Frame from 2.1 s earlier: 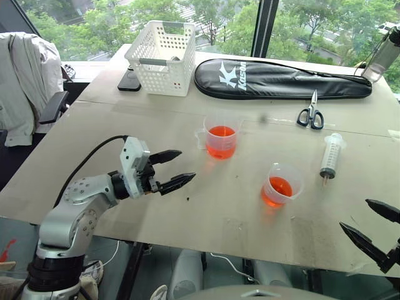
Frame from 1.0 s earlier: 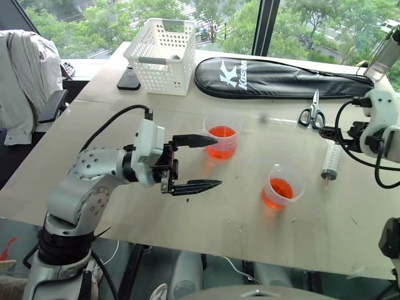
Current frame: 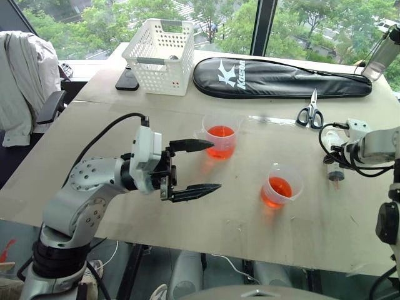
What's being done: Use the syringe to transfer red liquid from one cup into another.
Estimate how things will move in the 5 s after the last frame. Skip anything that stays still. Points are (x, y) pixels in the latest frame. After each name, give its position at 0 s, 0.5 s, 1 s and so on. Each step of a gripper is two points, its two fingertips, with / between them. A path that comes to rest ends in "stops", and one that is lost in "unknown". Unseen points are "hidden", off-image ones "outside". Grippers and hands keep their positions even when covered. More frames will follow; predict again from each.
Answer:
clear plastic syringe: (334, 159) (270, 105) (206, 60) (207, 88) (206, 91) (203, 96) (203, 96) (204, 96) (206, 96) stops
left gripper: (214, 144)/(221, 186) (181, 71)/(188, 91) (153, 4)/(160, 5) (180, 30)/(187, 32) (201, 61)/(207, 64) (200, 62)/(203, 64) (200, 62)/(203, 65) (202, 62)/(205, 65) (204, 63)/(207, 66) (205, 65)/(208, 68) (207, 67)/(210, 70)
right gripper: (338, 150)/(324, 159) (274, 106)/(258, 115) (213, 68)/(194, 78) (216, 92)/(196, 100) (215, 93)/(196, 101) (212, 98)/(195, 108) (212, 99)/(195, 109) (212, 93)/(190, 107) (211, 85)/(188, 104) (212, 86)/(191, 103) (212, 90)/(195, 103)

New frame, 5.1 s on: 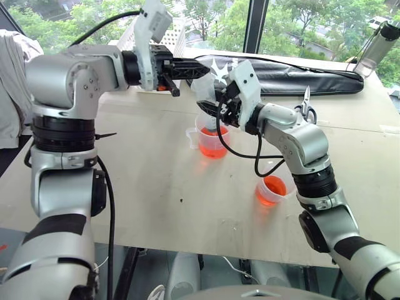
clear plastic syringe: (208, 99) (210, 104) (213, 108) (213, 106) (212, 104) (210, 101) (206, 99) (204, 97) (196, 89) (194, 81) (204, 69)
left gripper: (207, 67)/(210, 70) (211, 73)/(214, 75) (213, 76)/(216, 79) (212, 71)/(215, 74) (198, 85)/(205, 92) (190, 97)/(199, 108) (208, 92)/(215, 102) (207, 91)/(213, 99) (198, 81)/(204, 86) (192, 69)/(198, 73) (198, 52)/(204, 55)
right gripper: (212, 91)/(196, 103) (215, 96)/(200, 107) (218, 100)/(203, 111) (219, 102)/(205, 113) (218, 100)/(203, 110) (216, 97)/(201, 107) (213, 96)/(198, 107) (216, 95)/(199, 107) (232, 91)/(207, 107) (246, 77)/(221, 100) (266, 84)/(241, 107)

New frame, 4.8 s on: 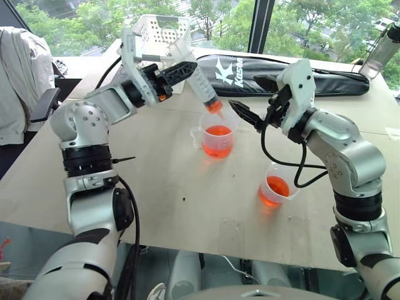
clear plastic syringe: (197, 76) (214, 60) (272, 100) (294, 131) (301, 141) (299, 146) (299, 149) (298, 153) (302, 136) (241, 88) (185, 80)
left gripper: (192, 61)/(198, 64) (207, 39)/(213, 41) (274, 89)/(279, 93) (298, 116)/(302, 137) (305, 124)/(309, 150) (305, 130)/(307, 155) (307, 131)/(310, 155) (308, 131)/(311, 154) (308, 113)/(314, 132) (233, 58)/(239, 65) (172, 47)/(180, 51)
right gripper: (253, 77)/(229, 101) (284, 96)/(258, 116) (346, 133)/(319, 154) (354, 126)/(326, 149) (327, 96)/(307, 125) (315, 106)/(308, 116) (314, 112)/(307, 119) (310, 118)/(304, 125) (321, 104)/(310, 114) (328, 127)/(313, 148) (327, 150)/(310, 177)

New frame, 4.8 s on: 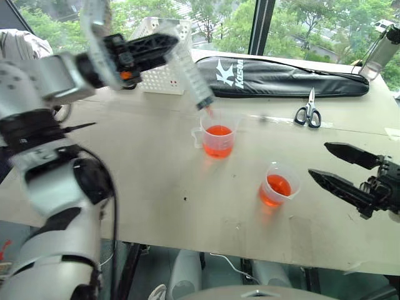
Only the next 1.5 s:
clear plastic syringe: (187, 67) (183, 98) (179, 128) (176, 152)
left gripper: (172, 37)/(179, 40) (171, 61)/(182, 67) (171, 86)/(185, 94) (177, 114)/(194, 127)
right gripper: (324, 144)/(308, 171) (330, 160)/(312, 188) (336, 177)/(316, 205) (347, 193)/(324, 221)

